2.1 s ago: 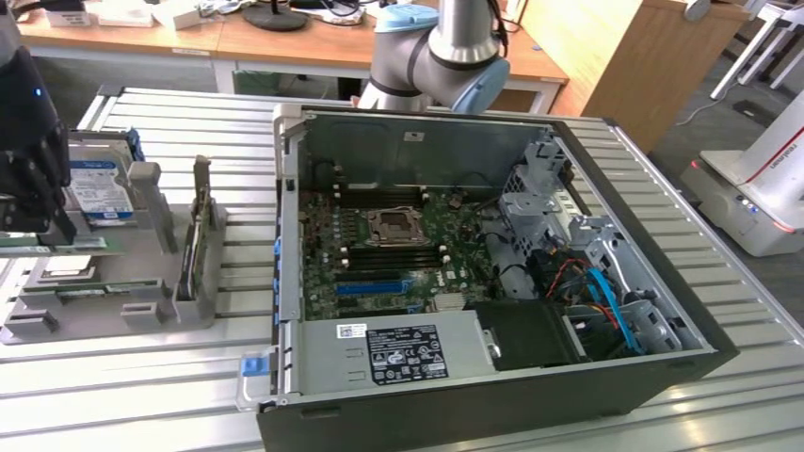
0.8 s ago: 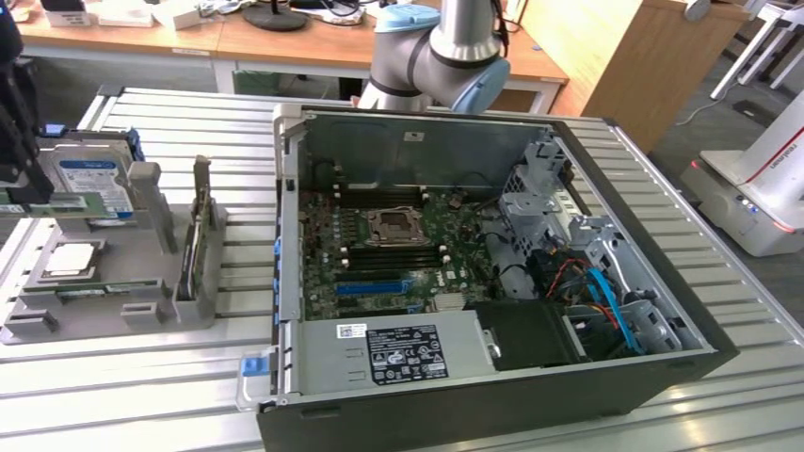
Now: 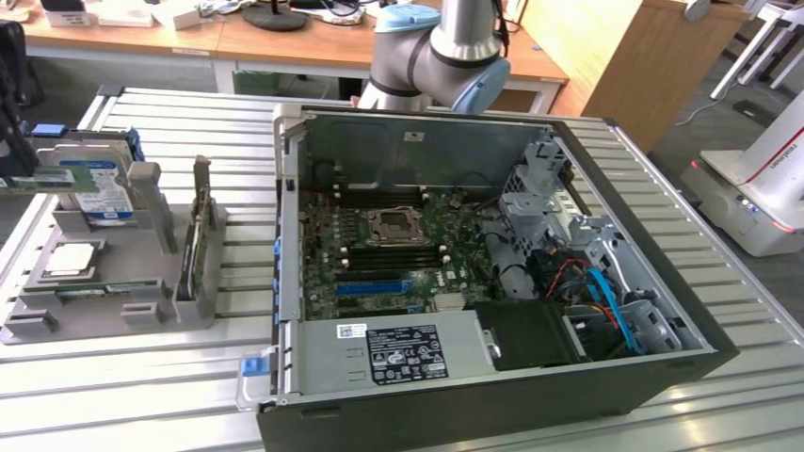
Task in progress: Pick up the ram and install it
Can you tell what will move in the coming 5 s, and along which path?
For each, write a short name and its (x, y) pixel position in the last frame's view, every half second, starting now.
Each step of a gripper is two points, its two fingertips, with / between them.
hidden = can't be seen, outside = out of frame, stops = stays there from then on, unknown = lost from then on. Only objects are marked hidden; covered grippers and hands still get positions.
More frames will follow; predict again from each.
green RAM stick: (15, 180) (12, 174) (8, 168) (5, 162) (1, 156) (18, 156) (35, 157) (52, 157) (69, 158) (85, 159) (103, 159)
black robot gripper: (16, 177)/(20, 172) (14, 171)/(18, 166) (13, 166)/(16, 161) (11, 160)/(14, 155) (9, 154)/(13, 149) (29, 155)/(33, 150) (50, 155)/(53, 150) (70, 156)/(74, 151) (90, 157)/(94, 152) (109, 158)/(112, 153) (129, 158)/(131, 153)

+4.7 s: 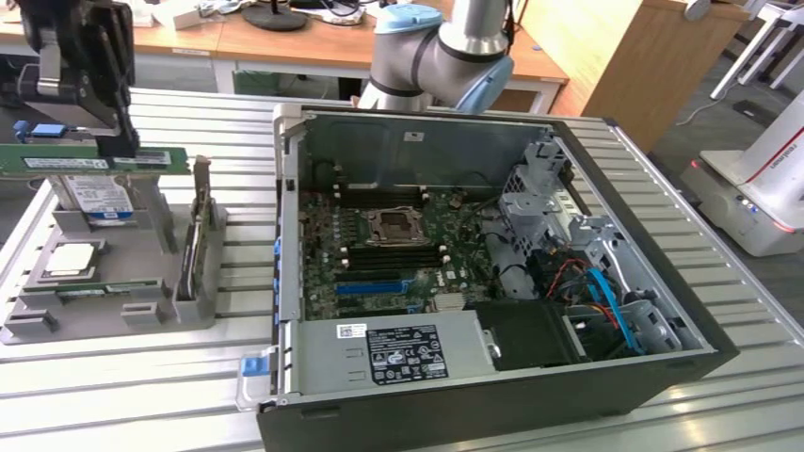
green RAM stick: (92, 159) (111, 159) (129, 160) (149, 161) (168, 161) (189, 161) (209, 162) (228, 162) (246, 163) (263, 163) (279, 163)
black robot gripper: (117, 158)/(119, 153) (137, 158)/(139, 153) (156, 158)/(158, 153) (175, 159)/(177, 153) (195, 159)/(197, 154) (215, 159)/(217, 154) (235, 159)/(237, 154) (254, 160)/(256, 155) (272, 160)/(273, 155) (290, 161)/(291, 156) (306, 161)/(308, 156)

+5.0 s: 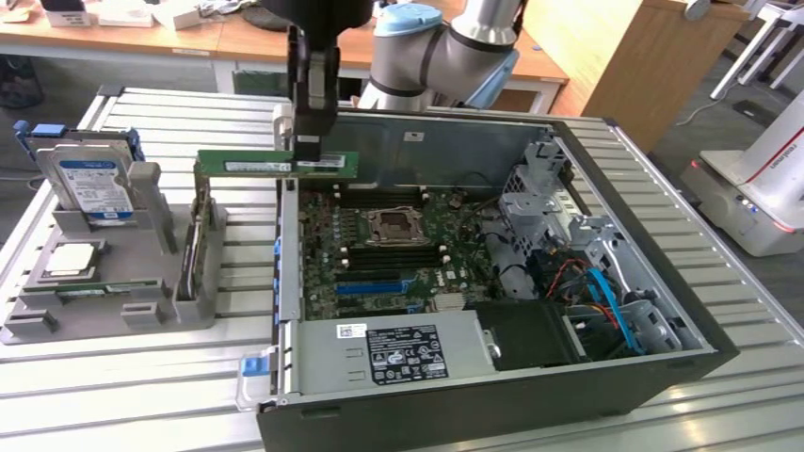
green RAM stick: (279, 163) (300, 164) (320, 164) (336, 164) (353, 165) (370, 166) (387, 166) (404, 167) (416, 168) (427, 168) (428, 165)
black robot gripper: (306, 161)/(308, 156) (327, 162)/(328, 157) (346, 162)/(347, 157) (362, 162)/(364, 157) (380, 163)/(381, 158) (398, 163)/(398, 158) (416, 164)/(416, 159) (435, 164)/(435, 159) (445, 165)/(445, 160) (456, 166)/(456, 161) (457, 163)/(457, 158)

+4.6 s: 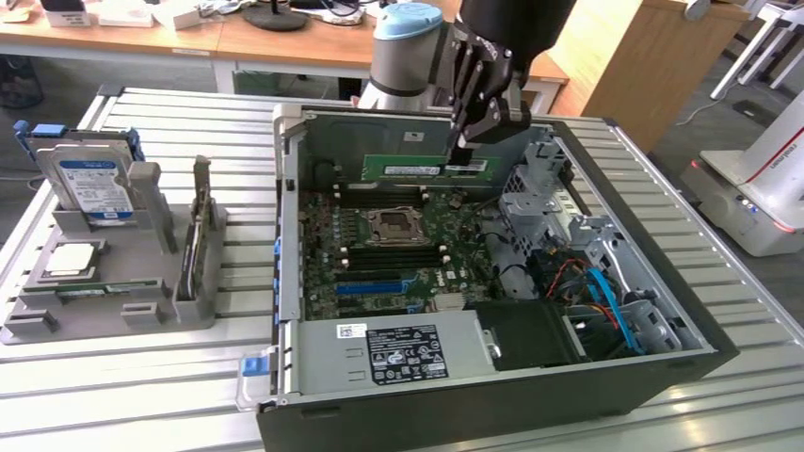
green RAM stick: (430, 168) (428, 164) (426, 160) (425, 156) (423, 153) (422, 150) (420, 147) (418, 146) (418, 146) (417, 147) (415, 152)
black robot gripper: (459, 166)/(459, 161) (457, 162)/(457, 157) (455, 158)/(455, 153) (453, 154)/(453, 149) (451, 151)/(451, 146) (448, 147)/(448, 142) (446, 145)/(446, 140) (443, 143)/(443, 138) (443, 143)/(443, 138) (442, 145)/(442, 140) (440, 149)/(440, 144)

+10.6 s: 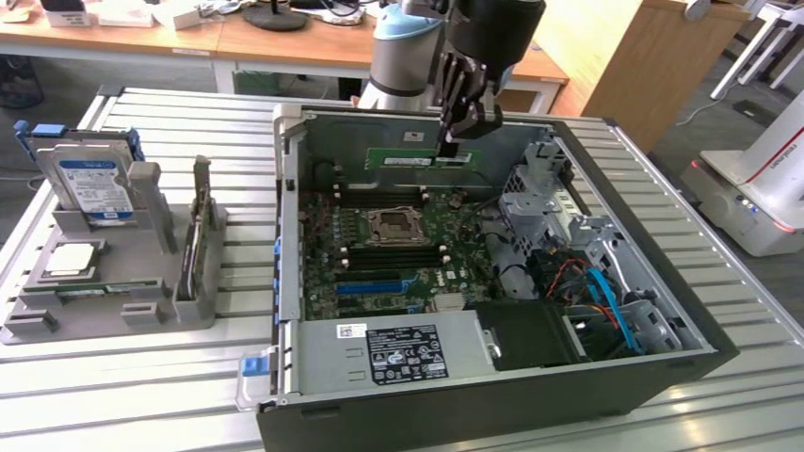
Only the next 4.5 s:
green RAM stick: (422, 159) (422, 161) (420, 164) (420, 167) (419, 169) (419, 171) (418, 173) (417, 178) (415, 183) (414, 188)
black robot gripper: (447, 157)/(447, 152) (446, 158)/(446, 153) (445, 161)/(445, 156) (445, 164)/(445, 159) (444, 166)/(444, 161) (443, 168)/(443, 163) (442, 170)/(442, 165) (441, 175)/(441, 170) (439, 181)/(439, 176) (437, 186)/(437, 181)

